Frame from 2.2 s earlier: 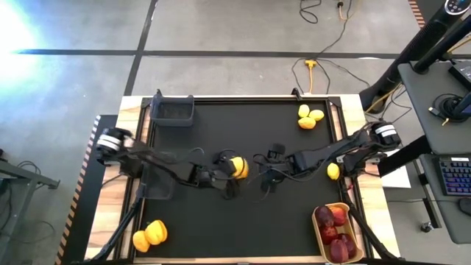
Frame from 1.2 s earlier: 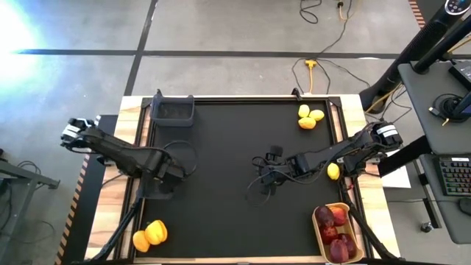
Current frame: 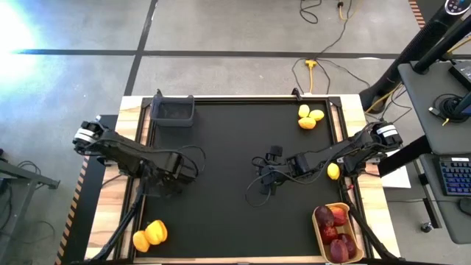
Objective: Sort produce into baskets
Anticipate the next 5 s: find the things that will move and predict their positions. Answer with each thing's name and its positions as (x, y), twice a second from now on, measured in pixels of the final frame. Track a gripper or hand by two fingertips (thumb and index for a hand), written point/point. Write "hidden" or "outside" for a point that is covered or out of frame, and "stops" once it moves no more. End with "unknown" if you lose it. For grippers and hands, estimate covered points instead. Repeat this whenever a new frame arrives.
yellow bell pepper: (156, 232) (156, 232) (156, 232) (156, 232) (158, 226) (164, 203) (164, 180) (155, 177) stops
orange-yellow mango: (141, 241) (141, 241) (141, 241) (141, 241) (142, 240) (146, 237) (152, 235) (159, 232) (162, 231) stops
left gripper: (166, 160)/(158, 184) (168, 215)/(148, 224) (169, 227)/(148, 240) (169, 227)/(148, 239) (167, 222)/(150, 232) (173, 198)/(156, 209) (172, 174)/(156, 186) (162, 171)/(147, 183) stops

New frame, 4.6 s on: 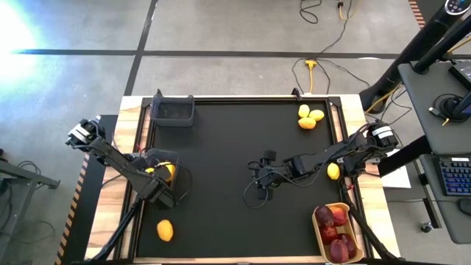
orange-yellow mango: (165, 230) (165, 230) (165, 230) hidden hidden hidden hidden hidden (180, 108) stops
left gripper: (163, 170)/(147, 182) (166, 169)/(145, 185) (171, 199)/(148, 213) (174, 221)/(152, 236) (172, 223)/(154, 237) (170, 224)/(156, 233) (176, 208)/(164, 219) (191, 174)/(185, 188) (177, 102)/(185, 113) (171, 102)/(181, 112) (167, 100)/(186, 113)

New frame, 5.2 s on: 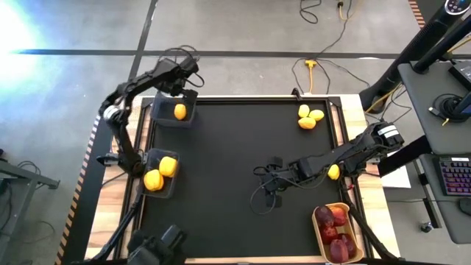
orange-yellow mango: (307, 123) (307, 123) hidden hidden (307, 123) (301, 124) (274, 126) (252, 132) (252, 139) stops
left gripper: (163, 96)/(183, 107) (194, 109)/(203, 130) (213, 144)/(216, 159) (211, 142)/(215, 157) (210, 140)/(214, 155) (211, 140)/(214, 155) (211, 139)/(215, 155) (211, 139)/(216, 155) (212, 141)/(217, 155) (213, 141)/(219, 155) (216, 134)/(219, 149)
right gripper: (267, 199)/(264, 177) (266, 196)/(265, 174) (276, 142)/(280, 122) (291, 136)/(296, 118) (303, 130)/(310, 116) (298, 130)/(303, 119) (272, 131)/(277, 120) (250, 137)/(255, 126) (250, 145)/(256, 132) (253, 145)/(261, 127) (271, 125)/(281, 110)

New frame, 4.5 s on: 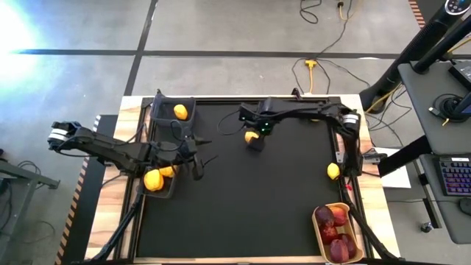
yellow lemon: hidden hidden (303, 111) (302, 112) (301, 112) (300, 113) (277, 116) (263, 128) (261, 131) stops
left gripper: (213, 141)/(219, 155) (216, 134)/(219, 149) (219, 127)/(220, 143) (222, 126)/(223, 141) (226, 127)/(228, 141) (230, 127)/(232, 141) (231, 130)/(232, 143) (232, 132)/(233, 146) (232, 130)/(233, 143) stops
right gripper: (253, 145)/(261, 127) (271, 125)/(281, 110) (289, 105)/(301, 94) (293, 105)/(306, 96) (294, 109)/(306, 102) (295, 114)/(306, 109) (273, 120)/(282, 112) (260, 132)/(268, 124) (261, 129)/(272, 117) (276, 126)/(287, 112) (294, 123)/(304, 108)

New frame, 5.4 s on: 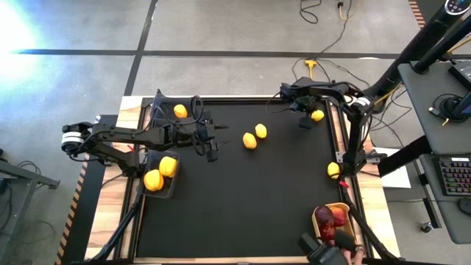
yellow lemon: (316, 115) (316, 114) (316, 113) (316, 113) (316, 113) (314, 114) (311, 113) (290, 121) (276, 147) hidden (238, 162)
left gripper: (229, 127)/(230, 141) (228, 127)/(230, 141) (228, 127)/(229, 141) (227, 127)/(228, 141) (226, 127)/(227, 141) (226, 127)/(227, 141) (226, 127)/(227, 141) (226, 127)/(227, 141) (217, 137)/(216, 153) (208, 143)/(208, 157) (208, 145)/(207, 159)
right gripper: (308, 121)/(318, 106) (306, 119)/(315, 104) (303, 117)/(312, 102) (305, 117)/(316, 104) (308, 116)/(324, 105) (309, 117)/(320, 108) (307, 116)/(316, 107) (287, 125)/(294, 115) (274, 152)/(277, 141) (244, 162)/(247, 151) (237, 167)/(241, 154)
hand on the right: (345, 252)/(360, 250) (342, 254)/(356, 253) (338, 255)/(353, 256) (344, 249)/(356, 252) (355, 239)/(363, 247) outside outside outside outside outside outside

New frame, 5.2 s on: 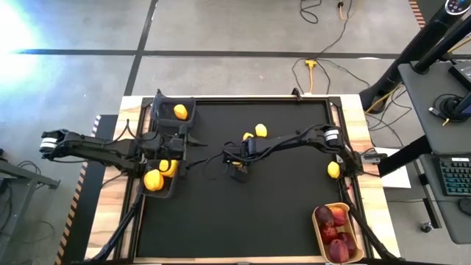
yellow lemon: (333, 171) (333, 171) (333, 171) (333, 170) (333, 171) (307, 171) (273, 171) (248, 178) (239, 192) stops
left gripper: (208, 145)/(208, 159) (208, 145)/(207, 159) (208, 144)/(207, 158) (208, 144)/(207, 158) (208, 144)/(207, 159) (207, 151)/(205, 165) (206, 159)/(202, 173) (207, 167)/(203, 180) (213, 173)/(213, 186) (227, 175)/(226, 191) (244, 182)/(237, 199)
right gripper: (237, 169)/(241, 155) (267, 162)/(270, 144) (312, 168)/(308, 150) (329, 177)/(325, 159) (332, 178)/(330, 163) (306, 177)/(304, 164) (273, 177)/(271, 165) (250, 184)/(247, 172) (242, 199)/(238, 185) (246, 203)/(241, 182) (259, 203)/(255, 183)

